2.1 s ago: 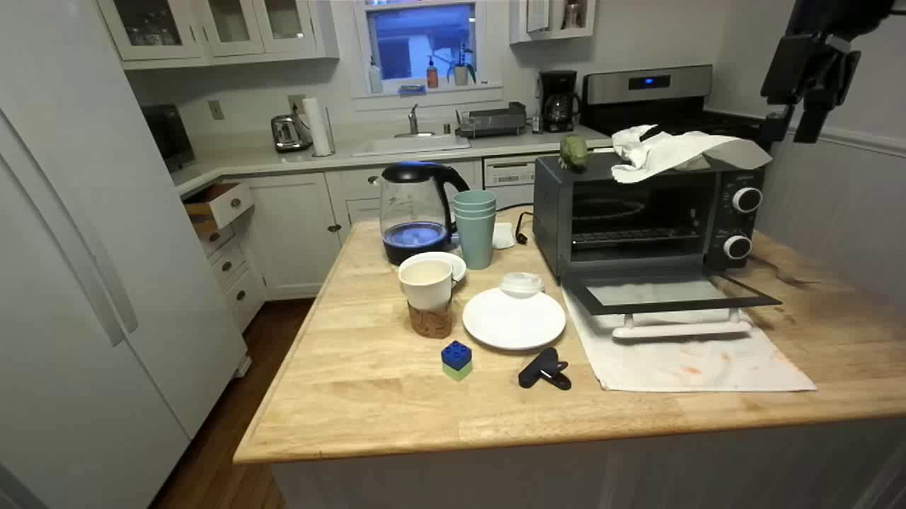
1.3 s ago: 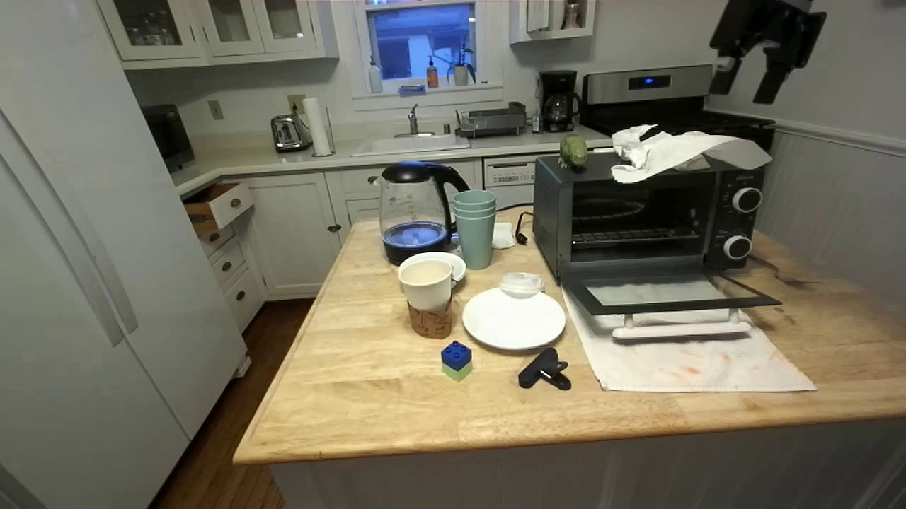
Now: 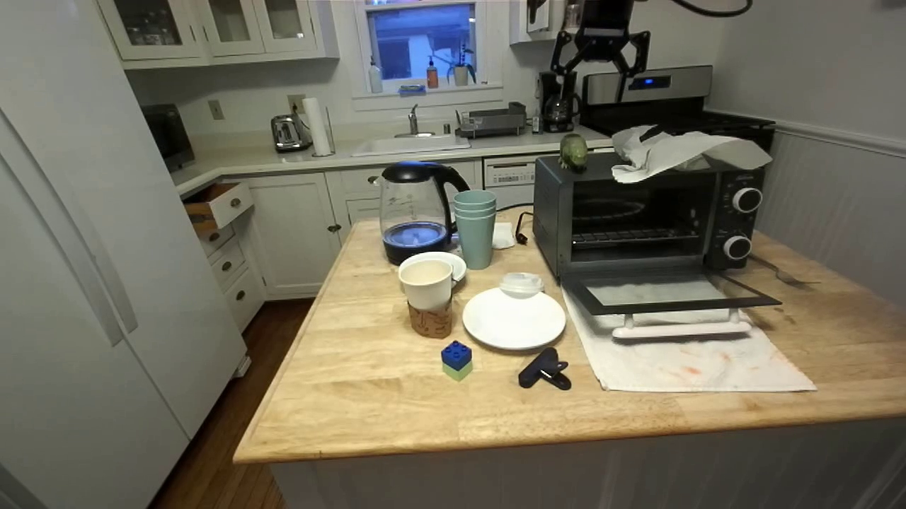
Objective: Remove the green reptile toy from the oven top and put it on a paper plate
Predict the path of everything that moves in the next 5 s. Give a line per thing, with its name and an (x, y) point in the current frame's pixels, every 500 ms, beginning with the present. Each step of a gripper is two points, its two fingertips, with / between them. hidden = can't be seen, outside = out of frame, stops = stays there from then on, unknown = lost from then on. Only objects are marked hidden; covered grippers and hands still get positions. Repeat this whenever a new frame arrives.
green reptile toy: (573, 151) (573, 151) (573, 151) (574, 151) (578, 148) (564, 125) (552, 114) (541, 122) (527, 164) (515, 217) (514, 241)
gripper: (617, 100)/(566, 99) (606, 117)/(559, 118) (602, 134)/(556, 135) (593, 148)/(562, 149) (590, 147)/(567, 148) (589, 123)/(563, 124) (549, 117)/(526, 113) (548, 121)/(525, 117) (527, 171)/(506, 162) (527, 228)/(508, 219) (522, 244)/(502, 235)

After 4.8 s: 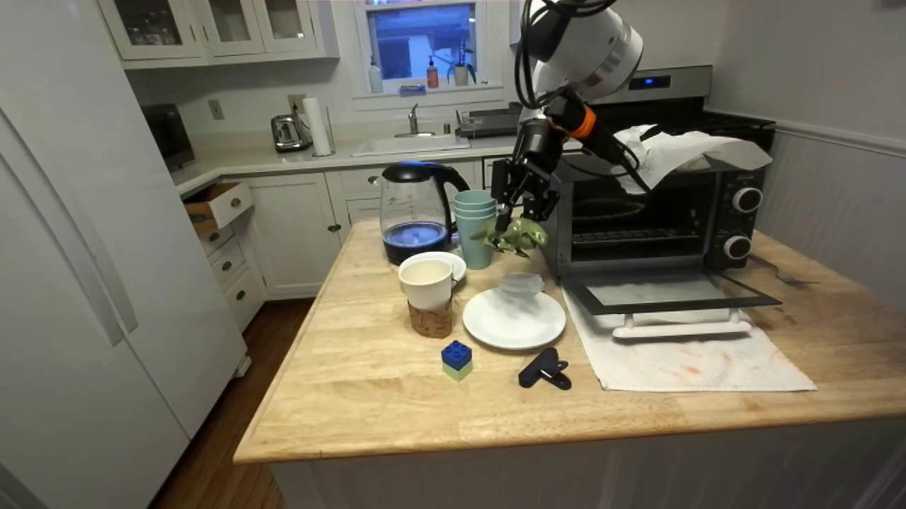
green reptile toy: (514, 238) (513, 247) (514, 263) (519, 281) (520, 287) (512, 291) (498, 299) (501, 306) (501, 307) (503, 310) (506, 312)
gripper: (523, 242)/(504, 233) (521, 249)/(500, 240) (523, 268)/(501, 258) (533, 289)/(511, 278) (533, 291)/(511, 281) (522, 293)/(499, 283) (511, 303)/(490, 291) (513, 309)/(492, 296) (520, 311)/(492, 295) (530, 312)/(499, 295) (540, 297)/(496, 275)

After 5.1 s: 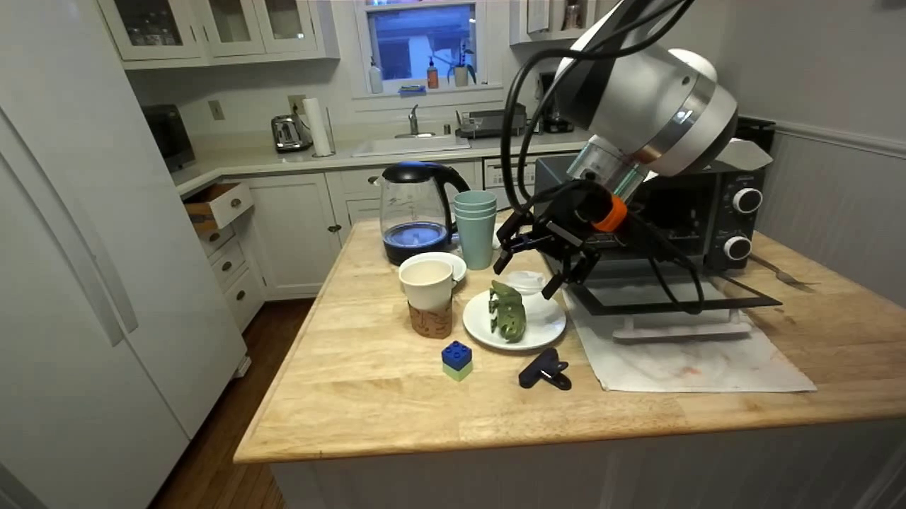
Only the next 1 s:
gripper: (543, 296)/(498, 274) (607, 274)/(553, 261) (631, 246)/(574, 237)

